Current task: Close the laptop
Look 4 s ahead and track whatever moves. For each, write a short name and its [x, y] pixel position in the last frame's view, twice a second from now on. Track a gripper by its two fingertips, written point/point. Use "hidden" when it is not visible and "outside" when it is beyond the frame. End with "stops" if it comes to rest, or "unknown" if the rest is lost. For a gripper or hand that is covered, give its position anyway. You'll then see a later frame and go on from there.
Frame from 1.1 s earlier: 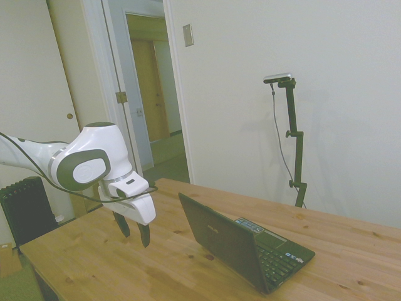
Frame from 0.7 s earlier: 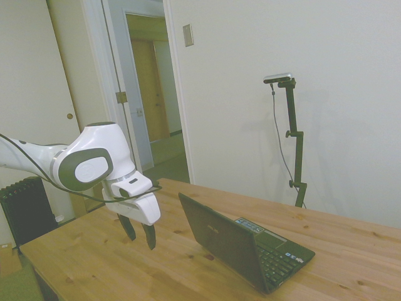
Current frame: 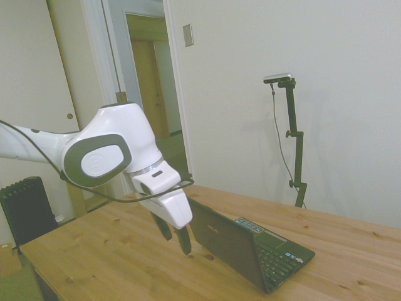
black laptop: [245, 248] [245, 248] [245, 248] [245, 247] [245, 247] [248, 244] [252, 242] [256, 246] [258, 252]
gripper: [184, 252]/[167, 240] [205, 241]/[187, 230] [205, 234]/[189, 225] [203, 226]/[197, 223] [210, 218]/[210, 218] [231, 223]/[231, 223] [259, 226]/[259, 226] [280, 247]/[280, 247] [276, 224]/[276, 224]

